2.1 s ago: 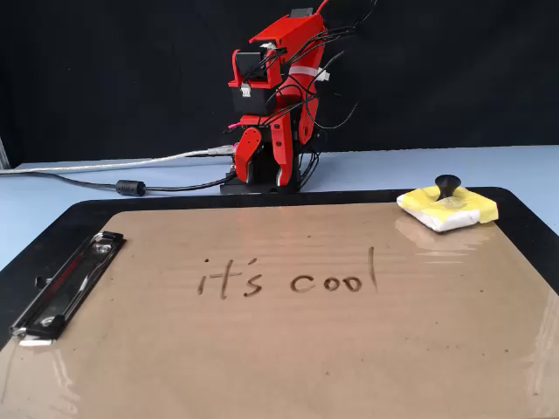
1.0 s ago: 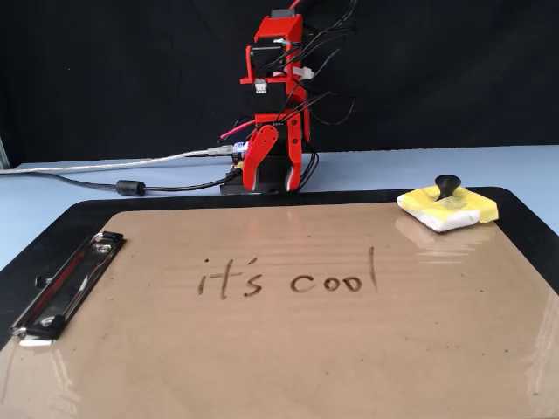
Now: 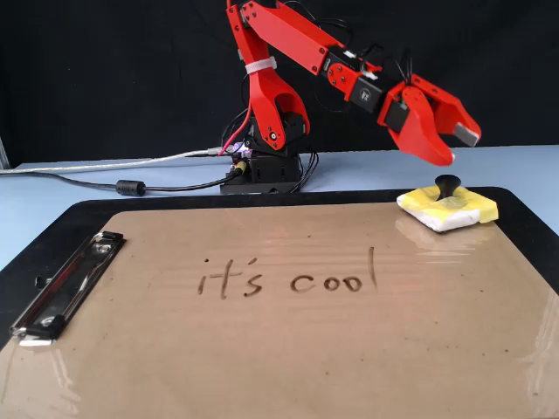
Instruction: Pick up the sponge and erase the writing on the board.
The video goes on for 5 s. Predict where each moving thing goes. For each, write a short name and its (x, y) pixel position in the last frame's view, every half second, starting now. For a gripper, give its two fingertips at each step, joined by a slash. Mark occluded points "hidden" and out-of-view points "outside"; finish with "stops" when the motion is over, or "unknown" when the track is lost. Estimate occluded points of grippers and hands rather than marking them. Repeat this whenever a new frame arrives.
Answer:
yellow and white sponge with black knob: (447, 207) (447, 207) (447, 207) (448, 206) (435, 210) (357, 241) (262, 267) (231, 263) (240, 245) (221, 271) (227, 269)
red gripper: (451, 162)/(476, 144) (459, 184)/(478, 169) (452, 209)/(472, 194) (450, 205)/(466, 193) (442, 208)/(453, 199) (347, 238)/(368, 233) (238, 264)/(257, 263) (205, 262)/(223, 262) (217, 246)/(235, 247) (193, 272)/(212, 273) (200, 268)/(219, 269)

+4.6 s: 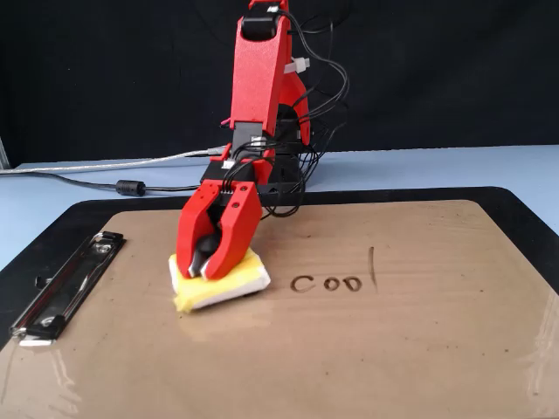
yellow and white sponge with black knob: (218, 277) (229, 267) (243, 275) (261, 298) (287, 287) (313, 249) (332, 244) (355, 230) (377, 216) (321, 219) (362, 228)
red gripper: (189, 277)/(207, 278) (203, 265)/(222, 267) (217, 274)/(238, 275) (238, 300)/(260, 300) (270, 290)/(292, 289) (304, 251)/(325, 249) (329, 248)/(348, 245) (357, 234)/(374, 230) (385, 221)/(400, 215) (321, 222)/(340, 219) (367, 230)/(386, 226)

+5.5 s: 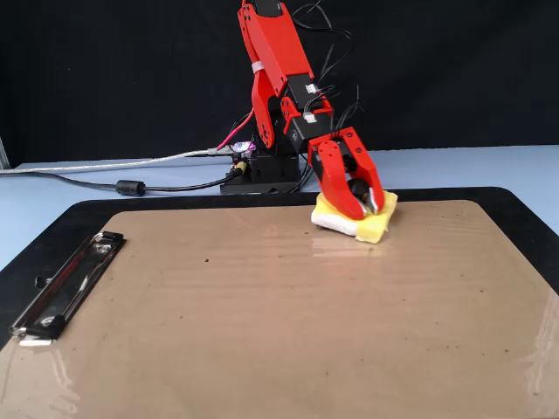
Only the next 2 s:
yellow and white sponge with black knob: (354, 213) (385, 216) (422, 214) (454, 208) (454, 207)
red gripper: (362, 217)/(377, 212) (397, 220)/(413, 213) (441, 216)/(454, 207) (476, 209)/(490, 196) (461, 209)/(488, 182)

